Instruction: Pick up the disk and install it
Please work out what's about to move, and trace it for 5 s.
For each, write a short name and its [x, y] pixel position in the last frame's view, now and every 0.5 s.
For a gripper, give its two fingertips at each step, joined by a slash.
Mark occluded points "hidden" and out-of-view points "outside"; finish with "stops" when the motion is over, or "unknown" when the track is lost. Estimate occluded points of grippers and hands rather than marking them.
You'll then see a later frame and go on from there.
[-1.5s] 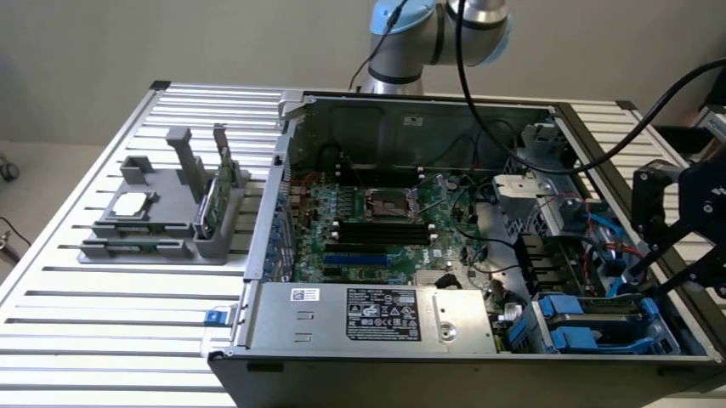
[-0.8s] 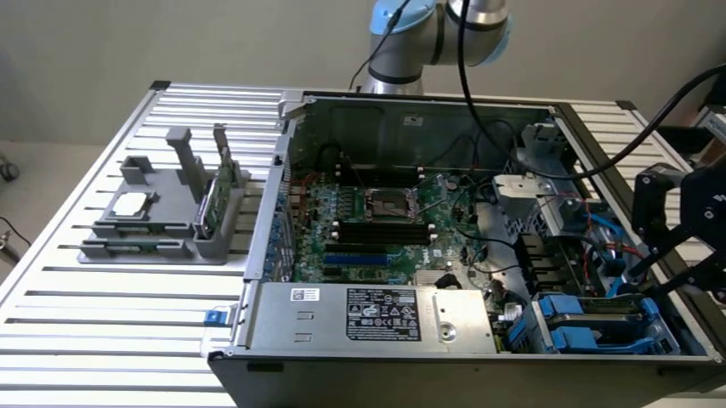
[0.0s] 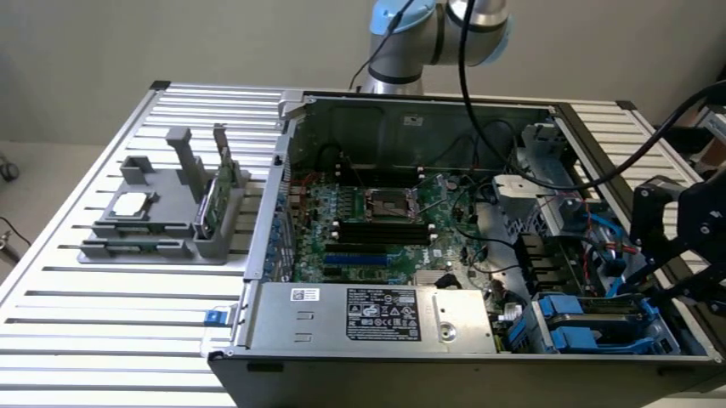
gripper: [662, 307]/[641, 288] [661, 305]/[641, 286] [660, 305]/[640, 286] [658, 306]/[639, 287] [655, 306]/[637, 287] [654, 307]/[636, 288] [652, 308]/[634, 289] [652, 308]/[634, 289] [650, 307]/[636, 291] [652, 300]/[642, 289] [656, 293]/[646, 282]

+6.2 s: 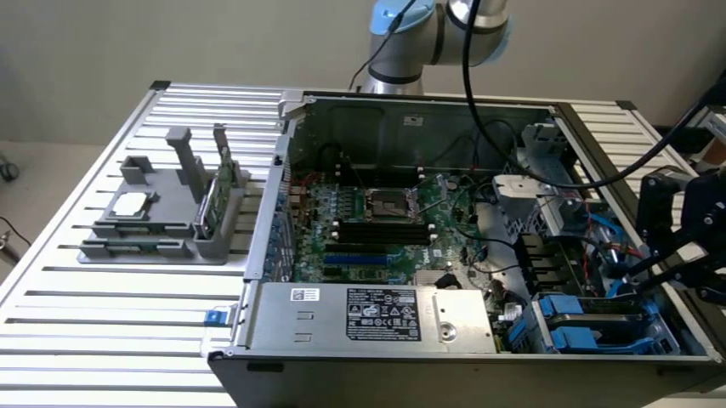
gripper: [654, 290]/[643, 279] [658, 295]/[641, 277] [663, 303]/[640, 278] [667, 314]/[644, 288] [666, 317]/[643, 291] [665, 320]/[644, 293] [664, 321]/[644, 294] [661, 321]/[642, 295] [652, 311]/[649, 306] [647, 309]/[646, 308] [642, 308]/[641, 308]

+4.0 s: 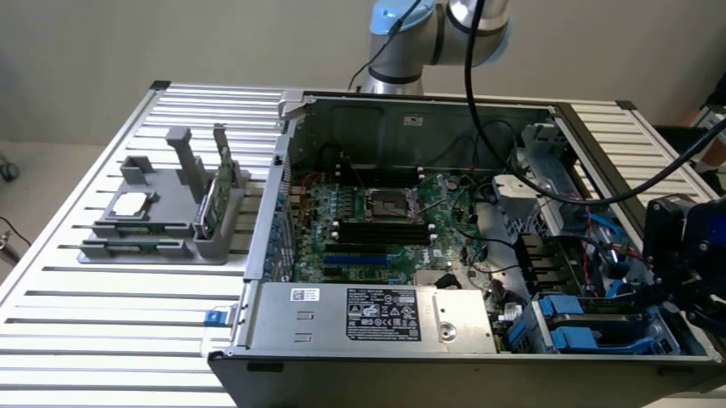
gripper: [652, 311]/[649, 306] [647, 309]/[646, 308] [642, 308]/[641, 308] [635, 307]/[635, 307] [633, 306]/[632, 305] [640, 316]/[626, 294] [645, 321]/[623, 287] [653, 320]/[631, 285] [651, 322]/[629, 288] [650, 323]/[628, 289] [644, 315]/[633, 297]

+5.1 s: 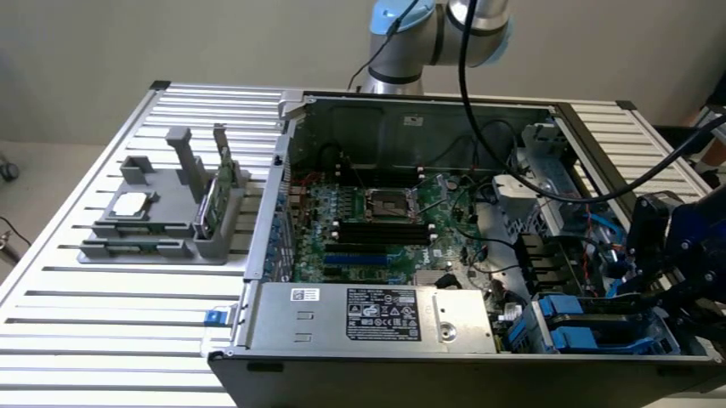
gripper: [644, 315]/[633, 297] [640, 309]/[636, 302] [640, 307]/[635, 301] [636, 303]/[632, 297] [629, 303]/[625, 296] [624, 303]/[620, 296] stops

